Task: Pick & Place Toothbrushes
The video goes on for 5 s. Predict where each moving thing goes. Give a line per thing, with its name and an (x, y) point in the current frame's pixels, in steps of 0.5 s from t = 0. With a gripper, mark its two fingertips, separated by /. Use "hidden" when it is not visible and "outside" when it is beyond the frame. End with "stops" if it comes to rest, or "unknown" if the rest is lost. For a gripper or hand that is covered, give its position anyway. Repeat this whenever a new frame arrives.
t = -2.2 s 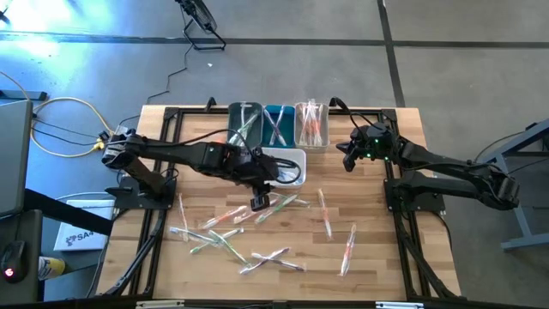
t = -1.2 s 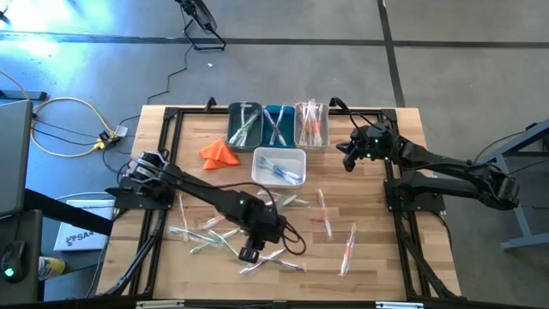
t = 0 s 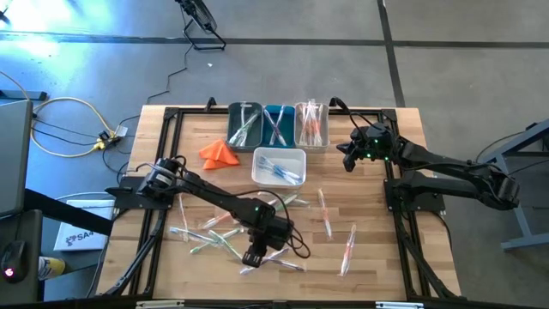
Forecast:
robot's left gripper: (264, 251)/(262, 257) (267, 251)/(266, 258) (271, 251)/(271, 257) (270, 253)/(269, 260) (264, 249)/(263, 256) (264, 255)/(264, 262) (265, 252)/(265, 259) (274, 237)/(275, 243) (294, 249)/(293, 256) (294, 253)/(293, 260) (291, 250)/(289, 259)

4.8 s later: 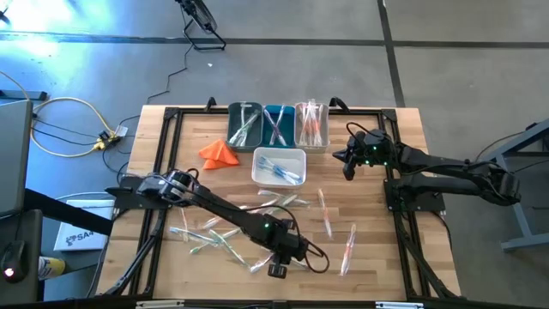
wrapped purple toothbrush: (287, 257) (287, 257) (286, 257) (285, 256) (284, 251) (282, 246) (284, 214) (289, 163) (287, 112) (287, 110) (283, 117)
robot's left gripper: (291, 251)/(290, 258) (291, 249)/(288, 260) (289, 252)/(287, 262) (288, 254)/(286, 261) (288, 257)/(287, 259) (291, 257)/(291, 259) (288, 220)/(288, 222) (296, 162)/(296, 163) (293, 107)/(295, 108) (291, 103)/(293, 104) (284, 113)/(285, 114)

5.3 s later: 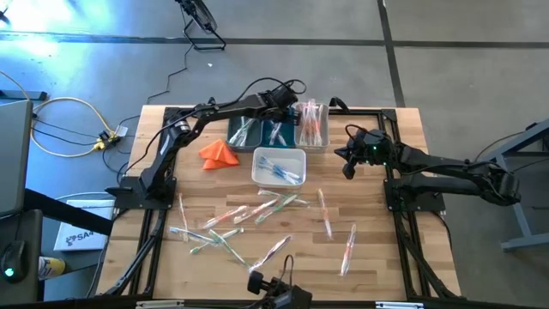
robot's left gripper: (282, 114)/(283, 114) (280, 114)/(287, 116) (282, 111)/(289, 114) (281, 109)/(288, 113) (288, 107)/(295, 111) (291, 122)/(296, 130) (262, 133)/(265, 142) (234, 148)/(234, 158) (225, 155)/(225, 166) stops

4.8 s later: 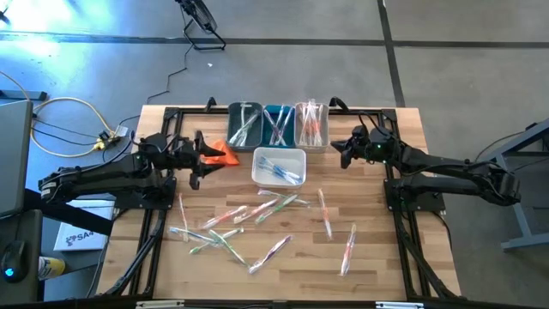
robot's left gripper: (226, 154)/(225, 165) (226, 157)/(225, 166) (226, 155)/(226, 165) (226, 156)/(226, 165) (232, 154)/(232, 163) (230, 166)/(230, 174) (225, 197)/(225, 205) (216, 213)/(216, 223) (204, 215)/(203, 225) (197, 222)/(195, 232) (198, 227)/(196, 237)

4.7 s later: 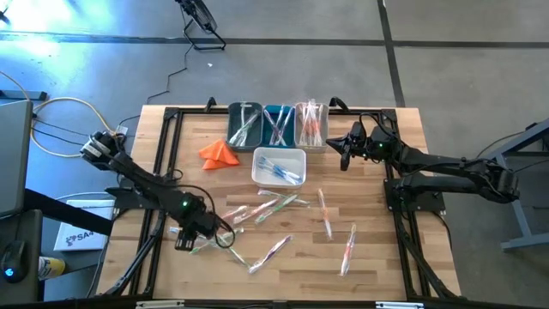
wrapped blue toothbrush: (194, 236) (194, 236) (194, 236) (193, 235) (186, 234) (197, 218) (223, 187) (256, 149) (271, 150) (277, 157) (277, 160)
robot's left gripper: (195, 225)/(192, 235) (197, 228)/(195, 238) (197, 229)/(195, 239) (195, 234)/(195, 237) (186, 233)/(185, 234) (196, 220)/(196, 220) (221, 193)/(220, 193) (257, 148)/(257, 148) (277, 150)/(277, 150) (279, 157)/(279, 157) (277, 160)/(277, 161)

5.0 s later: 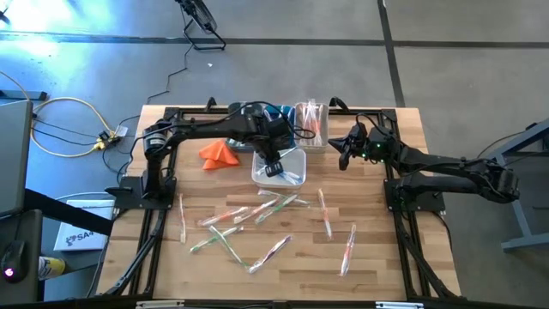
robot's left gripper: (277, 160)/(277, 161) (276, 167)/(276, 167) (276, 165)/(276, 169) (276, 159)/(278, 167) (267, 161)/(268, 169) (253, 172)/(252, 181) (243, 188)/(243, 197) (228, 199)/(229, 207) (223, 210)/(227, 217) (234, 212)/(237, 219) (236, 213)/(239, 220)

